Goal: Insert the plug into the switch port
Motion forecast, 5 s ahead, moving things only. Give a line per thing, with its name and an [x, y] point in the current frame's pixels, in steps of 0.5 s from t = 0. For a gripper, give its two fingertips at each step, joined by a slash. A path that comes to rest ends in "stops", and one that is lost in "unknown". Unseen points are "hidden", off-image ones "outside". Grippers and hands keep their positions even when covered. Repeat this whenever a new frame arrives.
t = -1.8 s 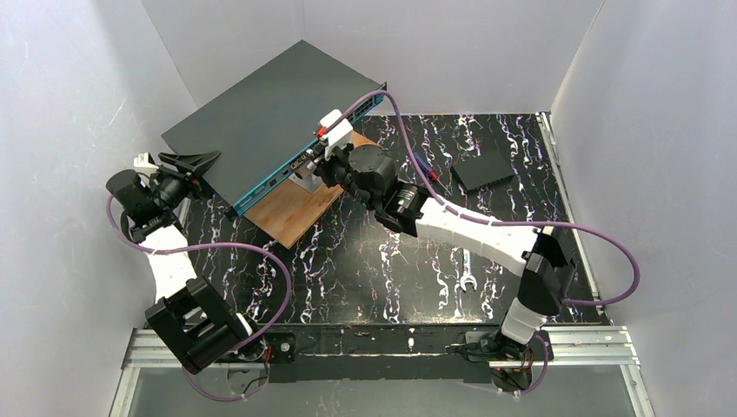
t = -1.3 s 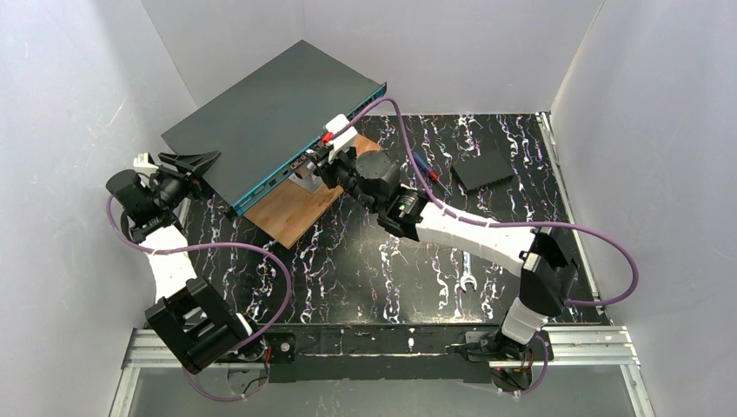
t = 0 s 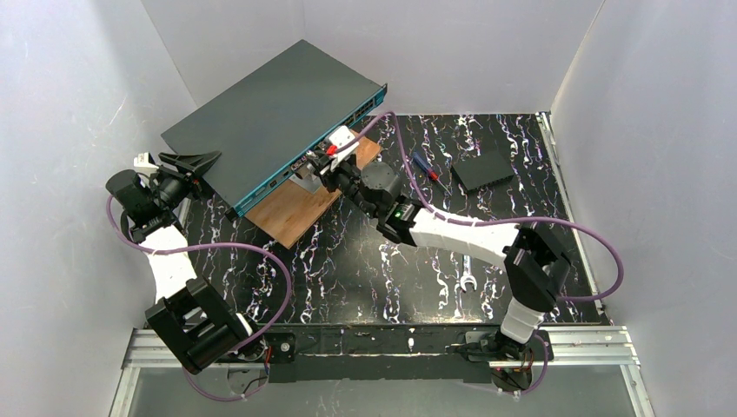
robot's right gripper: [309, 156]/[313, 153] [308, 153]/[312, 150] [317, 166]/[329, 157] [323, 162]/[323, 162] [320, 161]/[320, 161] [319, 158]/[319, 158] [313, 154]/[313, 154] [310, 154]/[310, 154] [309, 153]/[309, 153] [310, 152]/[310, 152] [329, 159]/[331, 158]

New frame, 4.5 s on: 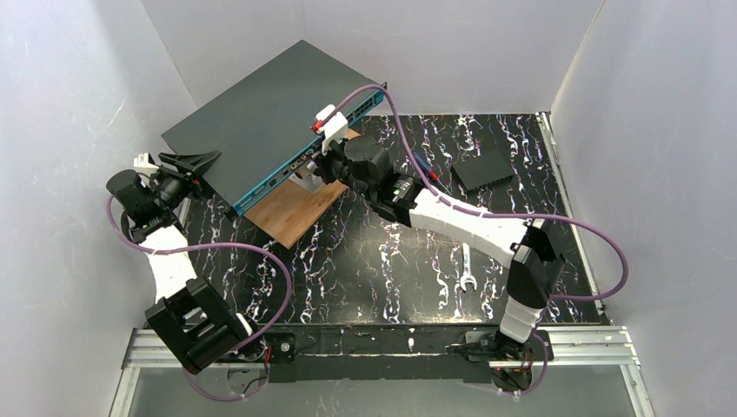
robot's left gripper: [224, 168]/[219, 153] [224, 168]/[219, 154] [224, 169]/[219, 154] [221, 183]/[220, 158] [210, 207]/[219, 170] [185, 224]/[216, 191] [204, 217]/[247, 206] [253, 211]/[287, 213] [283, 212]/[311, 214] [317, 214]/[341, 216] [341, 206]/[359, 210]
robot's right gripper: [310, 152]/[310, 152] [333, 159]/[336, 157] [382, 181]/[400, 172] [396, 185]/[425, 176] [401, 192]/[433, 184] [401, 205]/[431, 199] [411, 214]/[429, 211] [412, 214]/[417, 213] [416, 221]/[416, 221] [402, 199]/[402, 199] [392, 194]/[392, 194]

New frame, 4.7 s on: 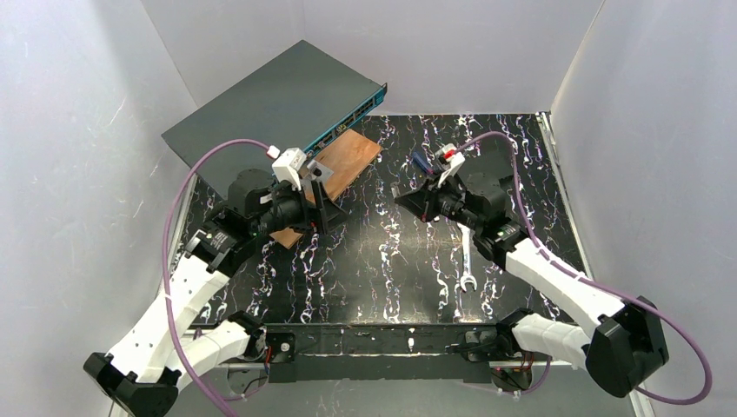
robot's left gripper: [327, 212]/[349, 215] [352, 200]/[367, 205] [378, 195]/[386, 201] [385, 192]/[390, 196] [386, 192]/[388, 193] [374, 201]/[376, 203] [370, 208]/[373, 210] [372, 208]/[375, 211] [372, 210]/[374, 212] [376, 249]/[378, 252] [366, 240]/[368, 243]
robot's right gripper: [398, 197]/[398, 197] [390, 192]/[390, 192] [388, 194]/[388, 194] [384, 198]/[384, 198] [383, 200]/[383, 200] [385, 203]/[387, 198] [382, 199]/[385, 194] [373, 205]/[376, 200] [373, 205]/[376, 201] [376, 201]/[379, 197] [384, 217]/[394, 199]

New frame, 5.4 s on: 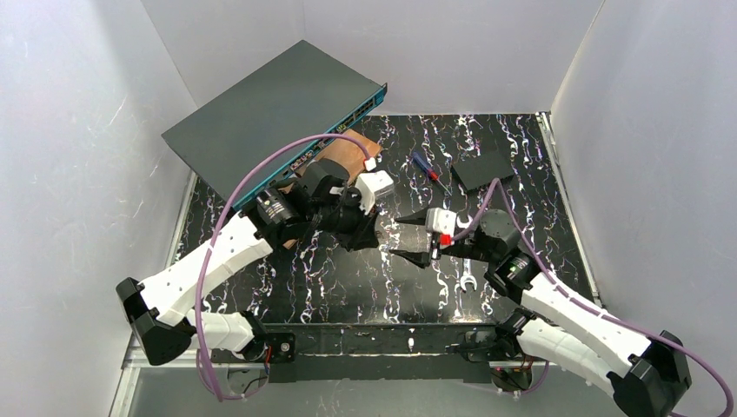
robot's left gripper: [375, 240]/[377, 243] [381, 246]/[383, 249] [378, 249]/[380, 252] [377, 255]/[379, 257] [376, 259]/[378, 262] [369, 271]/[370, 274] [379, 252]/[381, 255] [378, 253]/[380, 256] [372, 271]/[374, 274] [372, 266]/[374, 269] [379, 253]/[381, 257]
robot's right gripper: [389, 249]/[394, 220] [382, 252]/[385, 229] [381, 252]/[382, 240] [381, 250]/[382, 240] [382, 251]/[382, 250] [384, 247]/[385, 236] [383, 253]/[383, 239] [383, 246]/[383, 245] [383, 250]/[383, 243] [385, 243]/[386, 234] [386, 242]/[388, 232]

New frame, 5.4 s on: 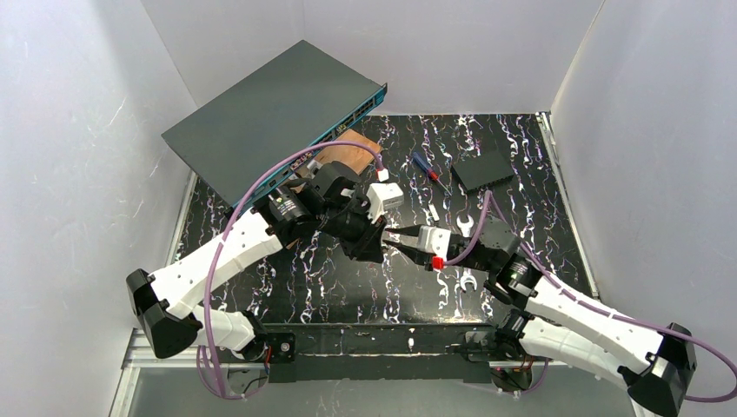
small silver plug: [389, 236] [387, 237] [386, 237] [384, 238] [382, 239] [380, 239] [378, 240] [376, 241] stops
robot's left gripper: [380, 255]/[382, 258] [383, 255]/[385, 258] [389, 254]/[391, 257] [385, 256]/[387, 258] [388, 252]/[390, 255] [382, 246]/[384, 248] [368, 246]/[370, 249] [367, 244]/[367, 249] [367, 247]/[368, 251] [366, 248]/[367, 253] [364, 239]/[367, 257]
robot's right gripper: [382, 240]/[384, 231] [378, 238]/[379, 231] [370, 230]/[372, 225] [361, 229]/[363, 223] [376, 229]/[385, 214] [394, 220]/[407, 204] [388, 248]/[396, 223] [380, 247]/[384, 230] [370, 255]/[372, 239] [366, 249]/[367, 243] [369, 242]/[370, 239]

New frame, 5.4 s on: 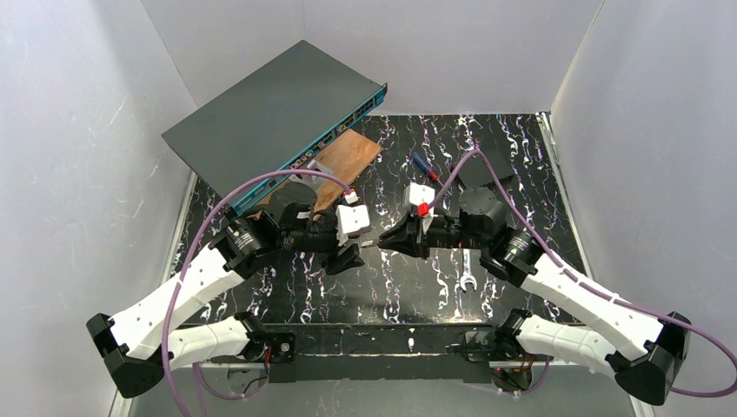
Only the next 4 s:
small silver plug: [370, 243] [370, 244] [370, 244] [370, 245] [370, 245] [371, 246] [370, 244] [359, 221] [354, 205]
robot's left gripper: [359, 237]/[364, 261] [364, 238]/[368, 258] [367, 249]/[367, 255] [360, 249]/[361, 254] [360, 251]/[361, 256] [361, 254]/[362, 260] [352, 220]/[363, 253] [273, 145]/[314, 165] [192, 163]/[234, 150]
robot's right gripper: [378, 241]/[378, 238] [374, 245]/[374, 241] [375, 244]/[375, 241] [379, 256]/[381, 233] [373, 254]/[374, 235] [369, 250]/[369, 244] [371, 244]/[371, 244] [369, 220]/[369, 220] [365, 204]/[365, 204]

